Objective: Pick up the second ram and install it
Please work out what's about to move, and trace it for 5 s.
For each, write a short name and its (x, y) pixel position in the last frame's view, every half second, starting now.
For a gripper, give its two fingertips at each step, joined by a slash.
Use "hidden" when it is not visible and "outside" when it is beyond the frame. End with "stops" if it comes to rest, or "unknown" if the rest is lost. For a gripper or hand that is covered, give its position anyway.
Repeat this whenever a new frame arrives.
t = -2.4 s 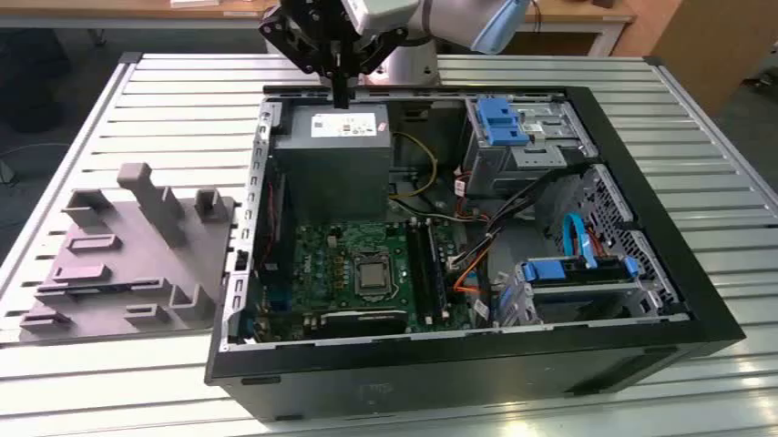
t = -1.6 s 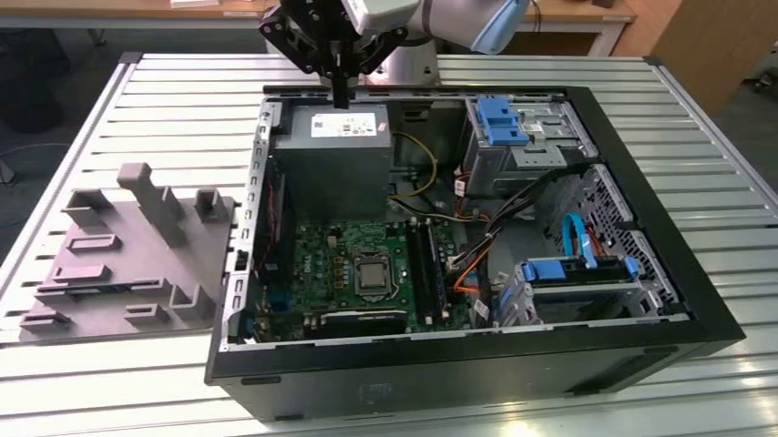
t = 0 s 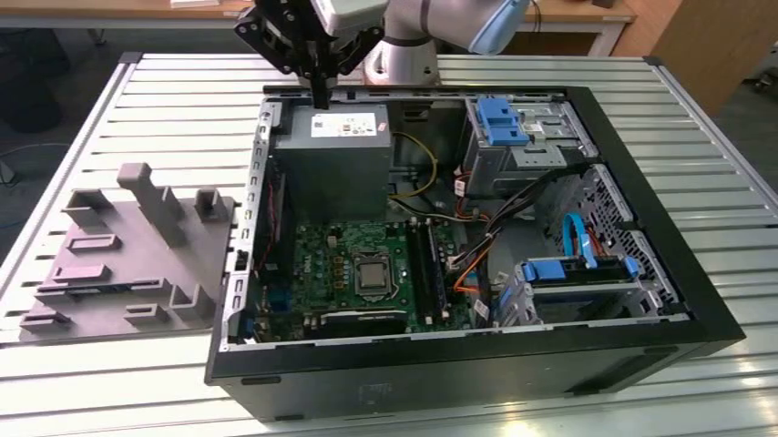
gripper: (324, 109)/(324, 109) (312, 109)/(312, 109) (300, 110)/(300, 110) (287, 110)/(287, 110) (275, 110)/(274, 110) (262, 111)/(262, 111) (249, 111)/(249, 111) (239, 112)/(238, 112) (229, 112)/(228, 112) (222, 114)/(221, 114) (217, 117)/(216, 117)

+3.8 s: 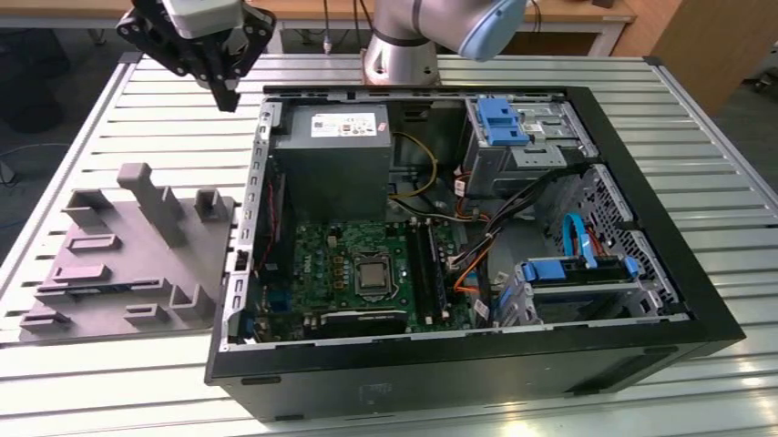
gripper: (233, 112)/(232, 112) (224, 113)/(223, 113) (219, 116)/(218, 116) (214, 119)/(213, 119) (210, 123)/(209, 123) (205, 128)/(205, 128) (199, 134)/(198, 134) (190, 139)/(189, 139) (182, 143)/(182, 143) (175, 148)/(174, 148) (168, 153)/(167, 152)

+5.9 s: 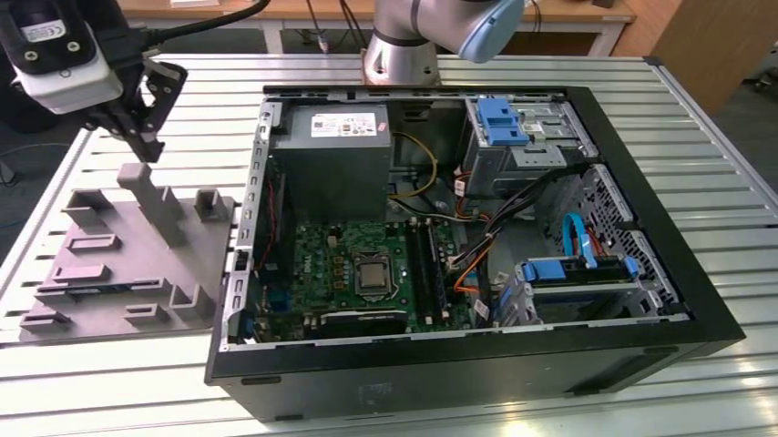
gripper: (157, 162)/(157, 162) (151, 168)/(150, 168) (143, 176)/(142, 176) (135, 184)/(134, 184) (128, 191)/(127, 191) (123, 199)/(122, 199) (117, 207)/(117, 207) (109, 214)/(108, 214) (100, 221)/(99, 221) (91, 227)/(90, 227) (86, 232)/(85, 232)

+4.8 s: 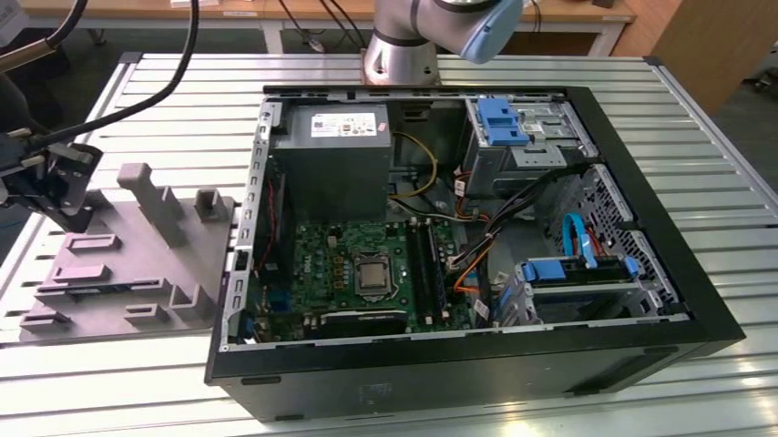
gripper: (87, 230)/(87, 230) (84, 235)/(84, 235) (81, 241)/(80, 241) (77, 246)/(76, 246) (76, 252)/(75, 252) (77, 256)/(76, 256) (77, 261)/(76, 261) (73, 264)/(72, 264) stops

